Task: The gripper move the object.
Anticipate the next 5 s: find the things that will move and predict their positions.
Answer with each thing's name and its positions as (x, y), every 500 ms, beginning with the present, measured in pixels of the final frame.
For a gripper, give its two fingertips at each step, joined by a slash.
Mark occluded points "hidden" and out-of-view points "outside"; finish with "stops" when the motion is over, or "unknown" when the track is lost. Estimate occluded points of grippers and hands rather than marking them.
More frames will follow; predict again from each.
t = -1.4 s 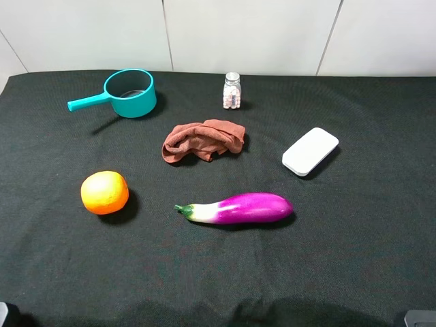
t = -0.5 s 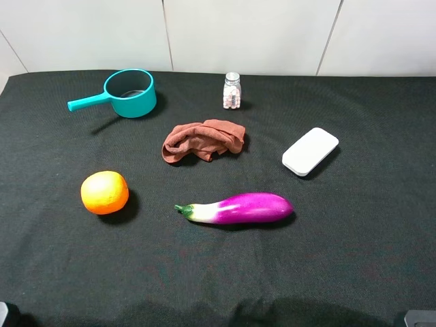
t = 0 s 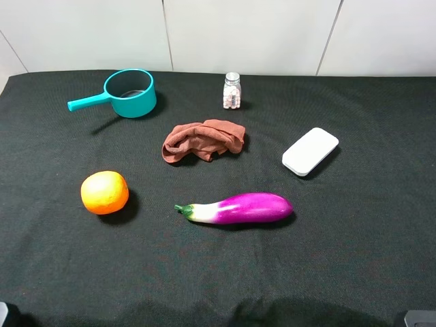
black robot gripper: outside outside outside outside outside (16, 144)/(4, 122) (70, 176)/(65, 146) (102, 190)/(98, 159) (104, 196)/(101, 164) (107, 201)/(103, 169) (110, 207)/(106, 174)

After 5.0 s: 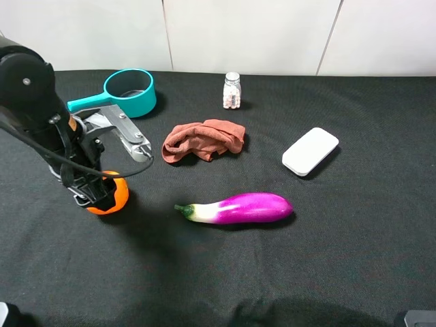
orange fruit: (105, 193) (105, 193) (105, 193) (107, 189) (109, 185) (110, 183) (110, 183) (109, 183) (105, 167) (97, 146) (81, 123)
black robot gripper: (110, 207)/(106, 174) (108, 210)/(105, 176) (106, 212)/(104, 178) (109, 209)/(107, 175) (115, 206)/(108, 172) (119, 204)/(107, 170) (122, 202)/(101, 171) (128, 198)/(91, 175) (127, 182)/(85, 166) (122, 162)/(76, 148) (111, 139)/(58, 124)

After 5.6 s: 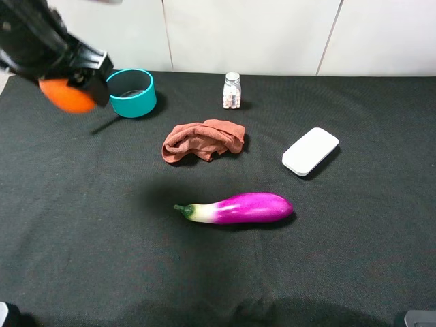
orange fruit: (69, 88) (104, 52) (134, 45) (151, 50) (160, 67) (163, 77) (168, 90) (170, 94) (171, 100) stops
black robot gripper: (103, 106)/(44, 89) (133, 69)/(82, 56) (159, 61)/(114, 51) (173, 65)/(134, 55) (179, 80)/(143, 70) (182, 90)/(148, 79) (186, 103)/(153, 92) (187, 105)/(155, 96) (188, 111)/(156, 102) stops

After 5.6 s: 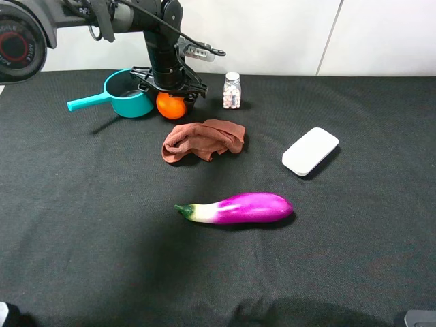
black robot gripper: (189, 112)/(156, 104) (191, 113)/(154, 104) (191, 107)/(152, 99) (185, 85)/(146, 75) (170, 48)/(125, 37) (139, 21)/(85, 7) (116, 24)/(57, 7) outside outside outside outside

